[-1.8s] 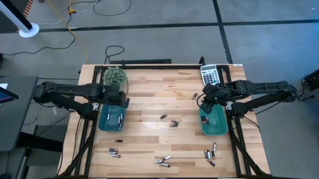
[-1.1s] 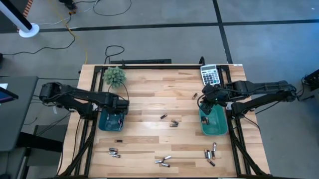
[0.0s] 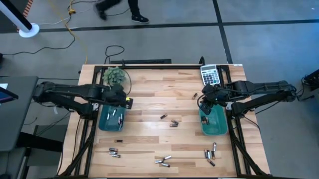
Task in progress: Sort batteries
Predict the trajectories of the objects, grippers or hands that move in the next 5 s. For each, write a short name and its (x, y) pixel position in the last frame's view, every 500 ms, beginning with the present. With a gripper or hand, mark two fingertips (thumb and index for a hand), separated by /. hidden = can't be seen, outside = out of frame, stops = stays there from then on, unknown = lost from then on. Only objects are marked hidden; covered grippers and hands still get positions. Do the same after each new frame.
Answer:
passer-by's hand: outside (164, 1)/(161, 2) (230, 34)/(225, 37) outside outside outside outside outside outside outside outside
robot's left gripper: (127, 101)/(130, 102) (148, 100)/(149, 102) (157, 97)/(160, 101) (162, 108)/(165, 113) (160, 102)/(162, 107) (143, 104)/(147, 109) (135, 109)/(138, 114) (128, 111)/(129, 117) (126, 109)/(127, 115) (133, 114)/(133, 121) (136, 123)/(138, 130)
robot's right gripper: (200, 102)/(202, 99) (200, 103)/(202, 99) (200, 103)/(203, 99) (200, 103)/(203, 99) (193, 99)/(195, 96) (172, 110)/(173, 103) (163, 119)/(162, 112) (164, 120)/(164, 116) (163, 112)/(163, 112) (191, 108)/(191, 108) (213, 112)/(213, 111)

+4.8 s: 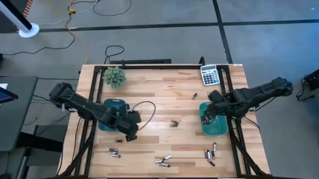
dark grey battery: (113, 150) hidden hidden hidden hidden hidden hidden hidden hidden hidden (113, 143)
passer-by's hand: outside outside outside outside outside outside outside outside outside (298, 79)/(293, 83) (253, 20)/(248, 25)
robot's left gripper: (136, 120)/(138, 126) (133, 132)/(137, 137) (118, 149)/(123, 154) (120, 154)/(121, 161) (117, 153)/(117, 160) (119, 154)/(118, 161) (117, 156)/(117, 161) (116, 156)/(116, 161) (112, 157)/(113, 162) (111, 158)/(111, 160) (108, 155)/(108, 156)
robot's right gripper: (211, 107)/(211, 107) (213, 118)/(213, 118) (211, 120)/(212, 118) stops

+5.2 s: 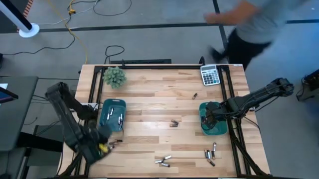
passer-by's hand: (207, 15)/(204, 19) (169, 22)/(171, 26) outside outside outside outside outside outside outside outside outside
robot's left gripper: (106, 137)/(106, 139) (111, 114)/(112, 114) (113, 117)/(114, 117) (112, 117)/(116, 118) (112, 112)/(116, 114) (110, 106)/(114, 107) (111, 114)/(114, 116) (110, 118)/(113, 120) (110, 117)/(113, 120) (121, 131)/(124, 134) (130, 148)/(133, 151)
robot's right gripper: (209, 121)/(212, 117) (208, 121)/(211, 118) (207, 120)/(211, 118) (207, 120)/(211, 118) (207, 121)/(211, 118) (209, 118)/(213, 115) (183, 112)/(185, 109) (170, 121)/(171, 118) (169, 139)/(168, 134) (181, 146)/(181, 137) (201, 158)/(205, 149)

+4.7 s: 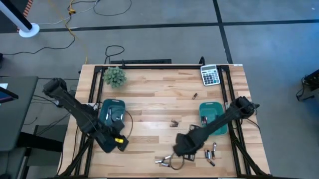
robot's left gripper: (125, 140)/(128, 142) (132, 148)/(135, 151) (131, 149)/(134, 153) (130, 151)/(133, 155) (131, 149)/(134, 153) (132, 148)/(134, 152) (132, 147)/(134, 152) (132, 147)/(134, 152) (122, 145)/(125, 149) (108, 151)/(112, 154) (108, 151)/(111, 154)
robot's right gripper: (190, 149)/(192, 139) (207, 163)/(212, 155) (209, 169)/(216, 163) (207, 169)/(213, 163) (208, 172)/(214, 166) (210, 170)/(212, 168) (208, 163)/(209, 163) (213, 124)/(213, 124) (211, 116)/(211, 116) stops

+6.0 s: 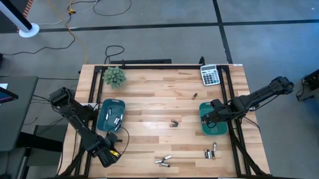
black and copper battery: (118, 141) (118, 141) (118, 140) (118, 138) (119, 135) stops
robot's left gripper: (107, 150)/(111, 153) (109, 151)/(112, 154) (110, 153)/(111, 153) (119, 145)/(120, 146) (117, 121)/(118, 122) (116, 116)/(117, 116) (115, 112)/(116, 113) (117, 108)/(120, 112) (118, 101)/(121, 104) (125, 111)/(128, 113) (125, 118)/(129, 120)
robot's right gripper: (208, 118)/(212, 117) (205, 119)/(209, 118) (207, 117)/(211, 116) (201, 126)/(202, 123) (198, 134)/(200, 131) (193, 133)/(195, 131) (189, 126)/(190, 125) (187, 123)/(189, 121) (183, 114)/(185, 113) (177, 112)/(180, 108) (191, 94)/(197, 91)

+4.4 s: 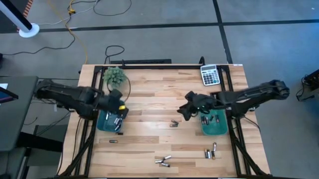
robot's left gripper: (124, 107)/(128, 110) (125, 118)/(129, 120) (125, 117)/(128, 120) (121, 115)/(125, 118) (120, 115)/(124, 118) (120, 114)/(124, 118) (120, 115)/(124, 118) (120, 115)/(124, 118) (121, 115)/(124, 118) (127, 120)/(129, 124) (121, 140)/(123, 145)
robot's right gripper: (177, 111)/(179, 108) (188, 96)/(193, 93) (196, 95)/(202, 94) (192, 99)/(197, 97) (193, 98)/(193, 98) (198, 92)/(198, 92) (213, 113)/(213, 113) (211, 120)/(211, 120) (209, 121)/(211, 121) stops

